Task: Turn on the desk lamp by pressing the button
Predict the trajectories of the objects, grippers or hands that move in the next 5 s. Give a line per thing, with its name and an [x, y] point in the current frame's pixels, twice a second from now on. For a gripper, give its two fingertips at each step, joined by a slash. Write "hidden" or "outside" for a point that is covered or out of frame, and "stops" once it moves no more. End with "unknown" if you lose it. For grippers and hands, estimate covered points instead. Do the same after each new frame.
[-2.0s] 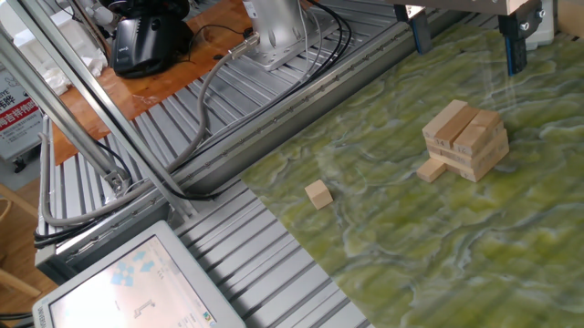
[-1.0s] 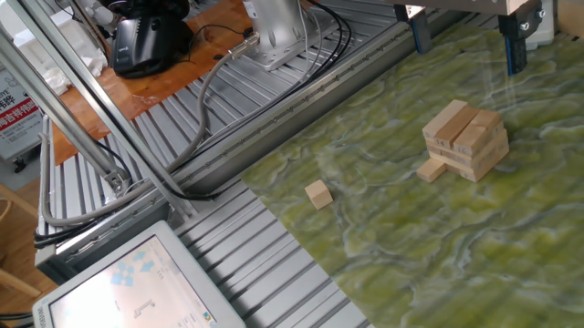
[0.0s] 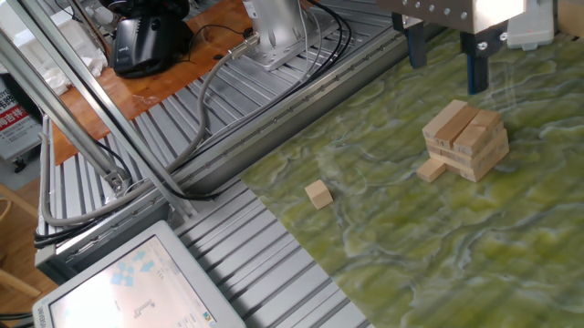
robot gripper: [421, 67]/[474, 93] [426, 72]/[458, 90] [434, 81]/[441, 84] [433, 82]/[440, 85] [433, 82]/[439, 85] [430, 82]/[437, 85] [435, 80]/[442, 83] [446, 78]/[454, 80] [454, 76]/[461, 78] [460, 74]/[467, 76] [467, 72]/[475, 73]

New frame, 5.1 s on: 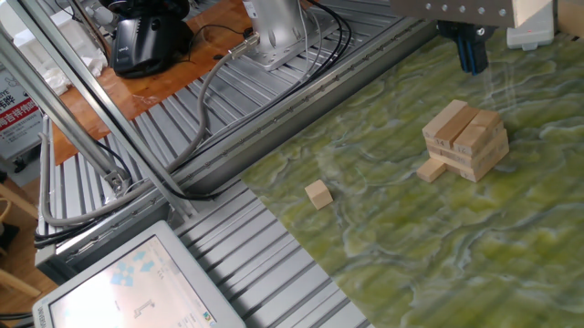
robot gripper: [468, 71]/[476, 73] [464, 75]/[473, 78] [454, 87]/[463, 89] [449, 90]/[456, 93] [464, 112]/[473, 115] [492, 134]/[500, 137] [509, 138]/[518, 140] [529, 139]/[538, 141] outside outside outside

